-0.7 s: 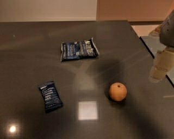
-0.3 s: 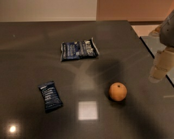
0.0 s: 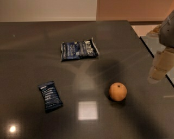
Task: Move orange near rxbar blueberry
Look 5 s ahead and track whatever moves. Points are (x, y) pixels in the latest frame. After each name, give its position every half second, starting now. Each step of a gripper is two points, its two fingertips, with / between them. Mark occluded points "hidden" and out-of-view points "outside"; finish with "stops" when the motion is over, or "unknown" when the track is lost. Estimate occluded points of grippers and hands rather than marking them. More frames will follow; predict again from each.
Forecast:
orange: (118, 92) (118, 92) (118, 92) (118, 92) (118, 92) (118, 92) (117, 92) (114, 90) (106, 85) (94, 81) (86, 81)
robot gripper: (147, 35)/(152, 81) (135, 44)/(144, 91) (125, 53)/(137, 100) (119, 60)/(132, 106) (117, 64)/(130, 110) (115, 70)/(128, 111) (114, 78)/(122, 105) (110, 81)/(115, 99) (102, 76)/(107, 94) (91, 73)/(95, 90) (82, 73)/(87, 90)

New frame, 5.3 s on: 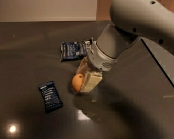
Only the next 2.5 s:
orange: (80, 83) (76, 86) (73, 89) (70, 91) (69, 91) (69, 91)
robot gripper: (76, 75)/(82, 91) (72, 78)/(78, 94) (68, 81)/(74, 97) (66, 82)/(72, 99) (65, 82)/(71, 99) (65, 82)/(70, 99)

